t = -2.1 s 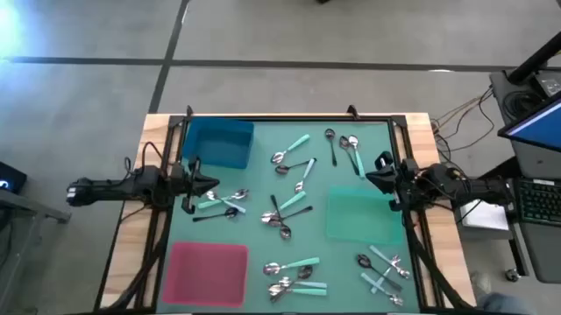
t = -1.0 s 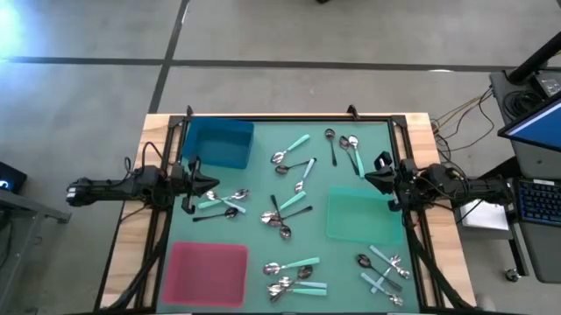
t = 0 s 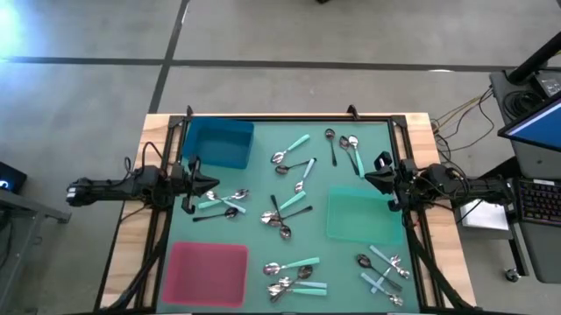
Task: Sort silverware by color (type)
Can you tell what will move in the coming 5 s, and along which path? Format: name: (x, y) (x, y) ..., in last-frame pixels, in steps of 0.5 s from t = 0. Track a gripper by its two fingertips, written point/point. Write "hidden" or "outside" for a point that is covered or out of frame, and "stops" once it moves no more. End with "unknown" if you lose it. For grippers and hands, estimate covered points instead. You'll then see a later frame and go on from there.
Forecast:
robot's left gripper: (220, 182)/(220, 182) (220, 182)/(220, 182) (220, 182)/(220, 182) (220, 182)/(220, 182) (219, 180)/(219, 180) (217, 164)/(217, 164) (217, 156)/(217, 156) (209, 149)/(209, 149) (209, 148)/(209, 148) (206, 146)/(206, 146) (204, 143)/(204, 143)
robot's right gripper: (357, 179)/(357, 179) (359, 178)/(359, 177) (359, 175)/(358, 174) (359, 173)/(359, 172) (362, 163)/(362, 163) (360, 158)/(360, 158) (357, 152)/(357, 152) (369, 154)/(370, 154) (367, 157)/(373, 156) (362, 157)/(368, 156) (358, 162)/(364, 161)

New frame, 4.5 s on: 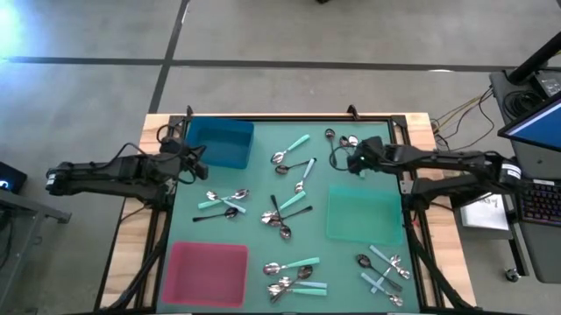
spoon with mint green handle: (357, 156) (357, 156) (357, 156) (343, 153) (348, 194) (348, 206) stops
spoon with light blue handle: (225, 202) (225, 202) (225, 202) (225, 202) (225, 202) (225, 202) (225, 202) (225, 202) (225, 202) (226, 197) (231, 169)
robot's left gripper: (206, 146)/(206, 146) (204, 143)/(204, 143) (204, 143)/(204, 143) (205, 144)/(205, 144) (210, 149)/(210, 149) (219, 184)/(219, 184) (219, 201)/(219, 202) (228, 201)/(229, 206) (228, 201)/(228, 206) (231, 202)/(231, 203) (234, 164)/(234, 166)
robot's right gripper: (362, 157)/(368, 156) (358, 162)/(364, 161) (362, 162)/(364, 161) (342, 159)/(344, 158) (355, 209)/(356, 208) (360, 217)/(366, 209) stops

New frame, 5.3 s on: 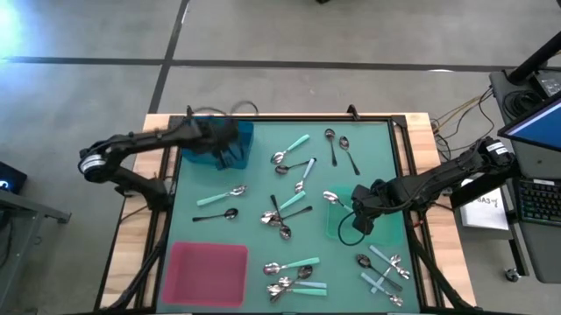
spoon with mint green handle: (222, 195) (222, 195) (222, 195) (222, 195) (221, 194) (231, 187) (269, 166) (283, 168) (288, 169) stops
robot's left gripper: (221, 141)/(221, 143) (210, 130)/(213, 134) (224, 164)/(227, 169) (214, 191)/(216, 197) (210, 195)/(213, 200) (223, 192)/(224, 193) (269, 169)/(270, 171) (291, 173)/(291, 176) (296, 176)/(296, 178) (296, 172)/(296, 174) (296, 171)/(296, 173)
robot's right gripper: (359, 215)/(364, 206) (356, 216)/(362, 208) (355, 216)/(360, 208) (355, 216)/(360, 207) (355, 216)/(360, 207) (356, 220)/(361, 211) (316, 185)/(322, 175) (297, 175)/(302, 166) (291, 171)/(296, 161) (290, 174)/(294, 164) (289, 178)/(293, 167)

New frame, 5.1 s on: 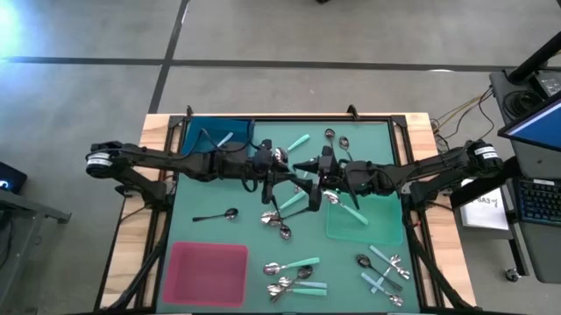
spoon with mint green handle: (288, 165) (288, 167) (291, 169) (305, 161) (339, 195) (354, 202) (362, 216) (370, 218) stops
black spoon: (217, 215) (217, 215) (217, 215) (217, 215) (217, 215) (217, 215) (217, 215) (216, 220) (216, 220) (215, 236) (214, 253)
robot's left gripper: (296, 172)/(296, 175) (296, 176)/(296, 179) (299, 178)/(299, 181) (282, 187)/(283, 194) (221, 213)/(223, 220) (207, 216)/(210, 223) (198, 217)/(201, 223) (216, 217)/(217, 219) (218, 215)/(220, 220) (222, 212)/(222, 212) (236, 242)/(236, 242)
robot's right gripper: (289, 177)/(293, 166) (288, 176)/(292, 165) (288, 170)/(288, 168) (302, 163)/(303, 162) (336, 199)/(337, 197) (352, 204)/(353, 203) (357, 213)/(361, 208) stops

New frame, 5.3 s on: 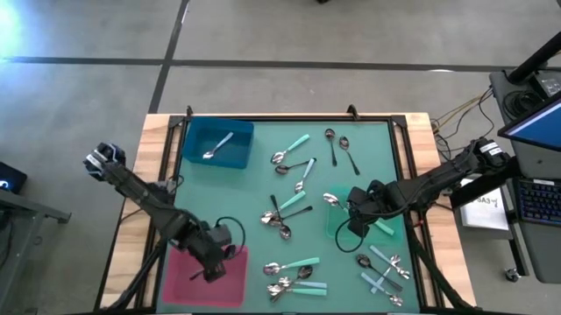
black spoon: (214, 263) (220, 278) (222, 288) stops
black spoon: (280, 219) (280, 219) (280, 219) (280, 219) (280, 219) (280, 218) (271, 224) (255, 234) (226, 255) hidden (211, 261)
robot's left gripper: (218, 260)/(219, 261) (228, 252)/(229, 259) (261, 220)/(260, 228) (275, 219)/(272, 225) (282, 214)/(279, 219) (280, 213)/(278, 216) (279, 217)/(279, 217) (253, 231)/(253, 231) (213, 260)/(213, 261) (221, 247)/(220, 252) (273, 206)/(273, 211)

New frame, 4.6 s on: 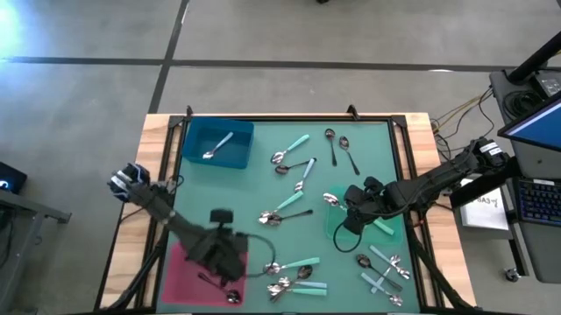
spoon with mint green handle: (280, 207) (280, 207) (280, 207) (280, 207) (280, 207) (280, 207) (284, 199) (295, 192) (299, 183) (299, 174) (300, 168)
robot's left gripper: (230, 234)/(230, 239) (280, 208)/(281, 213) (287, 211)/(287, 215) (285, 202)/(286, 206) (281, 202)/(282, 209) (281, 200)/(283, 206) (283, 200)/(284, 202) (297, 192)/(298, 194) (302, 169)/(303, 171) stops
robot's right gripper: (349, 207)/(351, 203) (349, 206)/(351, 203) (349, 206)/(351, 203) (349, 206)/(350, 203) (348, 207)/(350, 203) (347, 207)/(349, 203) (346, 207)/(347, 204) (340, 208)/(343, 204) (326, 190)/(328, 186) (305, 168)/(308, 161) (297, 164)/(300, 158)

